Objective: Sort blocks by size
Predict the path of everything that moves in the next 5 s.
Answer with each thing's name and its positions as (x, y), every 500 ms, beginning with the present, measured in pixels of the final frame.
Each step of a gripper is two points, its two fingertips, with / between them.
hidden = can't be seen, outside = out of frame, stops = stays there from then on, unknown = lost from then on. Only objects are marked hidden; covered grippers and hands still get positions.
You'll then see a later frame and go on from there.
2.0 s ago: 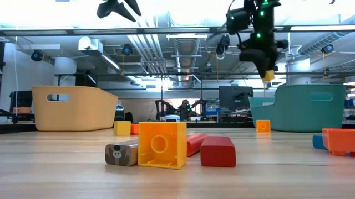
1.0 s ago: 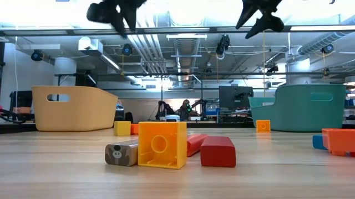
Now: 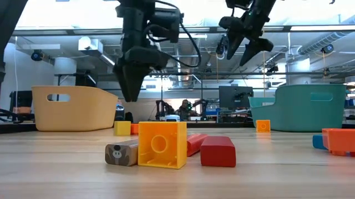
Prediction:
yellow toy block: (123, 128) (123, 128) (123, 128) (123, 128) (123, 128) (123, 128) (123, 128) (123, 128) (140, 90) (151, 67) hidden
left gripper: (128, 102)/(135, 101) (120, 118)/(124, 117) (127, 123)/(123, 120) (120, 123)/(121, 121) (123, 123)/(121, 121) (124, 125)/(121, 122) (122, 136)/(121, 133) (123, 136)/(122, 133) (143, 94)/(139, 91) (155, 69)/(149, 66) outside
right gripper: (228, 60)/(240, 66) (225, 66)/(240, 71) (225, 67)/(240, 73) (224, 66)/(240, 73) (224, 66)/(239, 73) (224, 66)/(239, 73) (222, 69)/(238, 76) (219, 75)/(233, 82) (214, 58)/(223, 65) (210, 48)/(217, 55) outside

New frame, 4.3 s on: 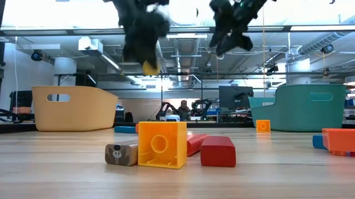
yellow toy block: (151, 67) hidden hidden hidden hidden hidden hidden (272, 74) hidden hidden hidden
left gripper: (155, 69)/(149, 66) outside outside outside outside outside outside (184, 16)/(180, 0) (160, 44)/(161, 32) (139, 90)/(133, 85) (128, 115)/(132, 114)
right gripper: (210, 48)/(217, 55) outside outside outside outside outside outside (267, 77)/(276, 73) (274, 92)/(290, 86) (255, 74)/(274, 75) (248, 72)/(268, 75)

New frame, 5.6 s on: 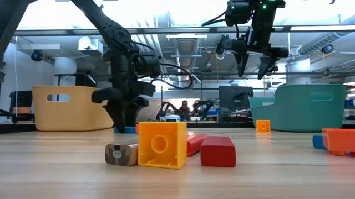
flat blue block: (126, 130) (136, 116) (119, 85) (94, 75) hidden hidden hidden hidden hidden hidden hidden
left gripper: (121, 133)/(131, 131) (136, 116)/(139, 114) (121, 86)/(121, 84) (100, 78)/(93, 76) (120, 73)/(113, 69) (130, 90)/(134, 87) (139, 107)/(154, 105) (139, 121)/(158, 121) (138, 131)/(154, 131) (140, 132)/(152, 132) outside
right gripper: (240, 77)/(259, 79) (241, 78)/(259, 79) (239, 77)/(255, 79) (236, 76)/(250, 78) (235, 75)/(251, 78) (236, 72)/(253, 78) (239, 68)/(255, 76) (243, 64)/(258, 72) (243, 64)/(257, 72) (243, 65)/(257, 72) outside

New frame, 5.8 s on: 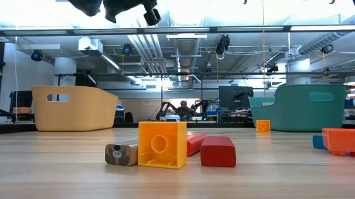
left gripper: outside outside outside outside outside outside outside (132, 29)/(141, 11) (124, 33)/(131, 22) (128, 41)/(135, 31) (132, 48)/(138, 39)
right gripper: outside outside outside outside outside (252, 70)/(260, 66) (269, 94)/(279, 90) (256, 84)/(266, 83) (255, 88)/(257, 84) (249, 106)/(251, 101) (260, 121)/(256, 118)

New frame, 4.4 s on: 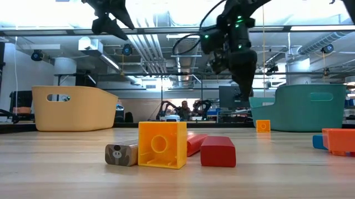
left gripper: (128, 39)/(134, 29) (131, 47)/(138, 38) (133, 51)/(140, 42) (134, 50)/(141, 41) (136, 48)/(142, 39) (142, 43)/(147, 34) (146, 38)/(151, 30) stops
right gripper: (246, 102)/(249, 97) (259, 119)/(256, 116) (260, 125)/(257, 121) (251, 112)/(249, 107) outside outside outside outside outside outside outside

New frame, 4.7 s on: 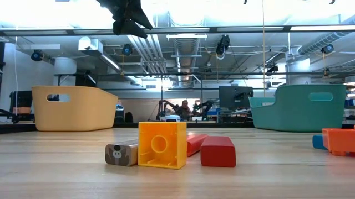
flat blue block: (327, 143) (327, 143) (327, 143) (327, 143) (326, 143) (325, 143) (325, 143) (323, 142) (281, 136) (147, 123) (121, 127)
left gripper: (147, 38)/(152, 29) (147, 38)/(152, 29) (147, 38)/(152, 29) (147, 38)/(152, 29) (148, 37)/(153, 28) (149, 35)/(154, 27) (149, 35)/(154, 26) (150, 34)/(155, 25) stops

